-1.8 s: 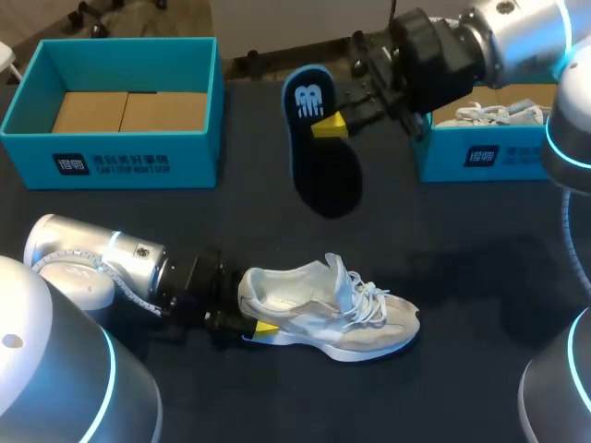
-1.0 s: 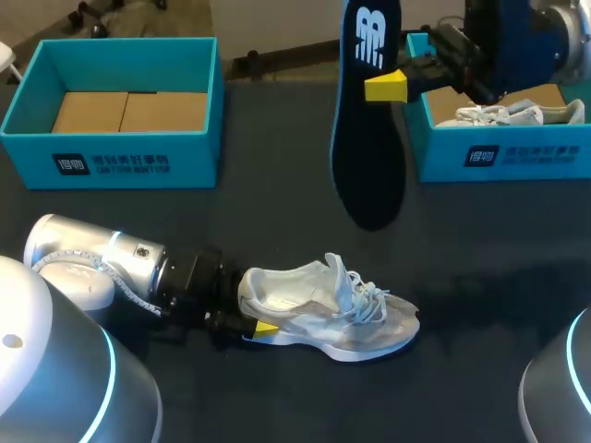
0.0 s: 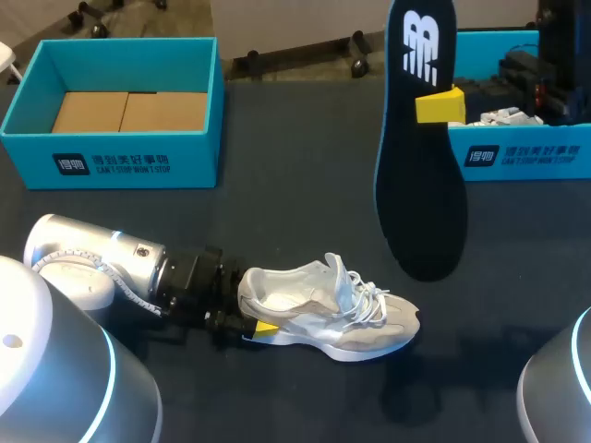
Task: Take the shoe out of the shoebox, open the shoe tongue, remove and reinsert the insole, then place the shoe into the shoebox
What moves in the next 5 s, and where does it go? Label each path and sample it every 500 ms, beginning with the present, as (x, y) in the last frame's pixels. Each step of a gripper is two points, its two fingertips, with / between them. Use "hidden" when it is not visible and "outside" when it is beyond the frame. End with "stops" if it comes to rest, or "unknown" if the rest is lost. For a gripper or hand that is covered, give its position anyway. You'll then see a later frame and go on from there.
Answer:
white and beige sneaker: (328, 314) (328, 314) (328, 314) (326, 315) (317, 310) stops
black and blue insole: (420, 138) (419, 150) (426, 158) (425, 161) stops
robot's left gripper: (283, 293)/(277, 329) (283, 293)/(277, 329) (283, 293)/(277, 329) (281, 293)/(272, 334) (266, 291)/(259, 332) (260, 285)/(253, 326) (247, 282)/(240, 324) (235, 278)/(223, 316) (239, 279)/(223, 319) (237, 274)/(224, 314) (245, 258)/(232, 298)
robot's right gripper: (416, 112)/(415, 111) (416, 124)/(416, 124) (424, 133)/(424, 132) (422, 135)/(422, 134) (421, 137)/(420, 136) stops

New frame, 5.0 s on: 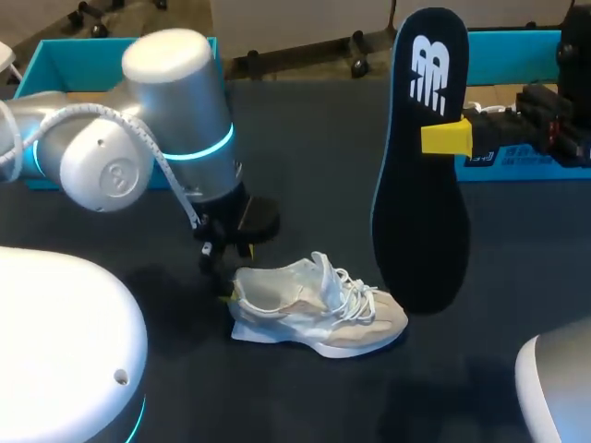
white and beige sneaker: (317, 312) (317, 312) (317, 312) (317, 312) (317, 312) (317, 309) (287, 313) (258, 316) (258, 335) (270, 348) (280, 347)
robot's left gripper: (245, 258)/(232, 298) (269, 250)/(256, 294) (294, 247)/(286, 288) (298, 261)/(294, 294) (297, 279)/(295, 289) (299, 280)/(298, 282) (286, 285)/(284, 287) (264, 276)/(261, 277) (273, 298)/(270, 298) (288, 317)/(285, 317) (306, 318)/(303, 318)

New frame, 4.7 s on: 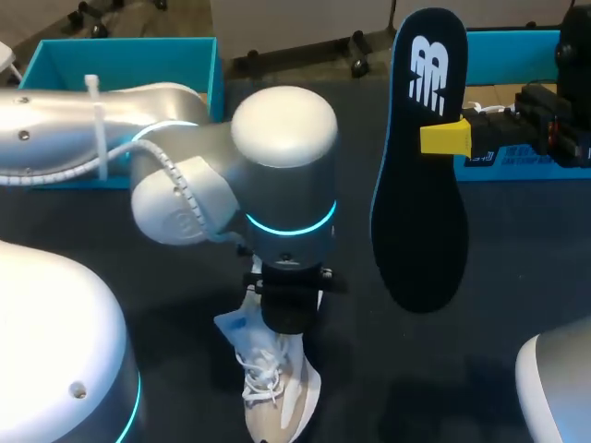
white and beige sneaker: (276, 350) (283, 346) (290, 342) (295, 339) stops
black and blue insole: (421, 164) (421, 164) (421, 164) (421, 164) (421, 164) (421, 164) (421, 164) (425, 156) (421, 133) (409, 124) (394, 119)
robot's left gripper: (297, 318)/(294, 318) (311, 316)/(308, 316) (333, 308)/(313, 308) (361, 262)/(309, 273) (342, 206)/(290, 227) (317, 194)/(272, 216) (298, 167)/(271, 194) (296, 147)/(290, 184) (297, 145)/(295, 183) stops
robot's right gripper: (420, 141)/(420, 140) (420, 141)/(420, 140) (420, 141)/(420, 140) (420, 141)/(420, 140) (420, 141)/(420, 140) (420, 141)/(420, 140) (420, 141)/(420, 140) (425, 132)/(425, 131) (419, 99)/(419, 99) (406, 88)/(406, 88) (384, 83)/(384, 84)

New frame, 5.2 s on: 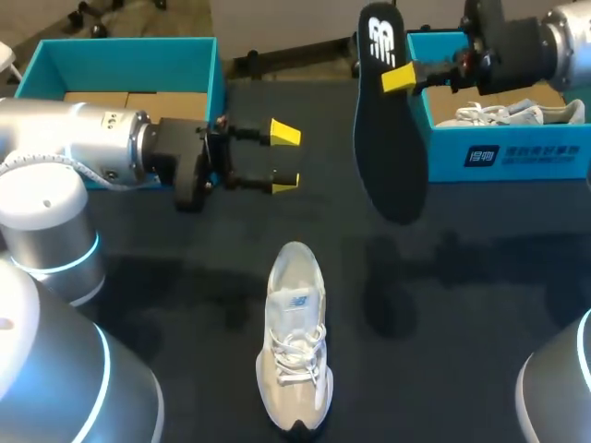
black and blue insole: (389, 117) (381, 129) (374, 141) (372, 143) (350, 152) (348, 151) (348, 151) (349, 149) (325, 151) (283, 150) (265, 142)
robot's left gripper: (299, 141)/(298, 179) (304, 130)/(308, 169) (305, 131)/(309, 170) (317, 116)/(320, 154) (330, 118)/(332, 157) (337, 137)/(338, 156) (344, 140)/(344, 151) (348, 142)/(348, 145) (322, 140)/(322, 143) (279, 142)/(279, 145) (265, 140)/(265, 144)
robot's right gripper: (382, 87)/(382, 87) (366, 116)/(366, 117) (365, 113)/(365, 113) (364, 115)/(364, 116) (344, 121)/(344, 122) (342, 120)/(342, 121) (342, 120)/(343, 121) (344, 113)/(345, 124) (351, 117)/(355, 148) (359, 127)/(363, 157) (360, 127)/(364, 157)

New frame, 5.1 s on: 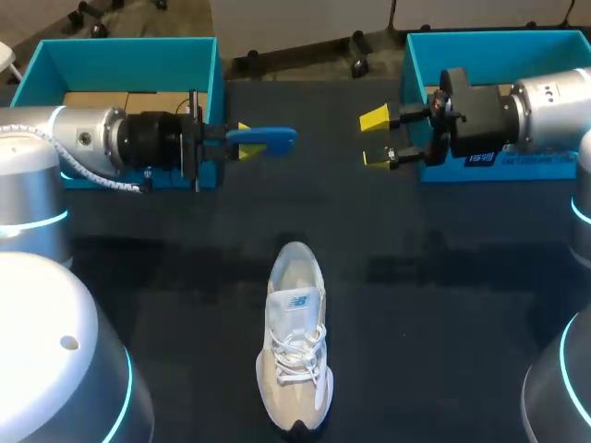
black and blue insole: (263, 140) (267, 132) (268, 119) (265, 132) (280, 150) (292, 168) (300, 174) stops
robot's left gripper: (265, 139)/(265, 143) (267, 140)/(267, 144) (266, 130)/(266, 132) (264, 137)/(264, 137) (279, 145)/(279, 144) (291, 156)/(290, 153) (298, 159)/(297, 157) stops
robot's right gripper: (360, 127)/(364, 157) (360, 127)/(364, 157) (360, 127)/(364, 157) (360, 127)/(364, 157) (360, 127)/(364, 157) (353, 129)/(364, 157) (331, 120)/(362, 148) (299, 111)/(348, 134) (266, 119)/(328, 129) (244, 135)/(309, 133) (237, 125)/(302, 119)

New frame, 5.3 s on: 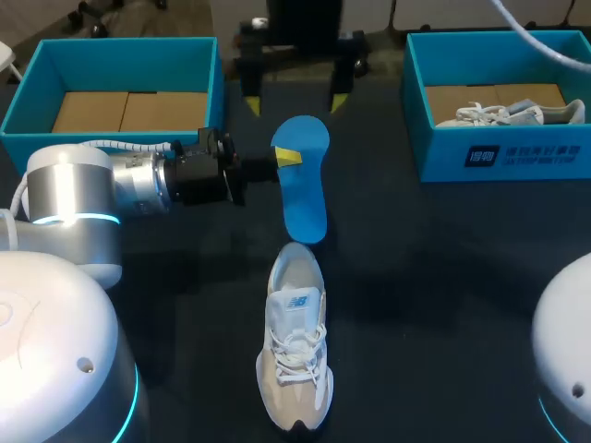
black and blue insole: (301, 176) (301, 176) (301, 177) (301, 174) (300, 165) (288, 133) (276, 102) (278, 93) (276, 116) (279, 132) (281, 148)
robot's left gripper: (300, 161)/(300, 158) (300, 161)/(300, 158) (300, 161)/(300, 158) (300, 161)/(300, 158) (298, 151)/(297, 149) (281, 128)/(280, 127) (275, 112)/(275, 113) (275, 111)/(274, 114) (273, 127)/(273, 130) (273, 134)/(273, 138) (276, 142)/(276, 145)
robot's right gripper: (261, 112)/(326, 110) (306, 120)/(363, 127) (316, 131)/(358, 150) (332, 135)/(351, 165) (346, 135)/(343, 170) stops

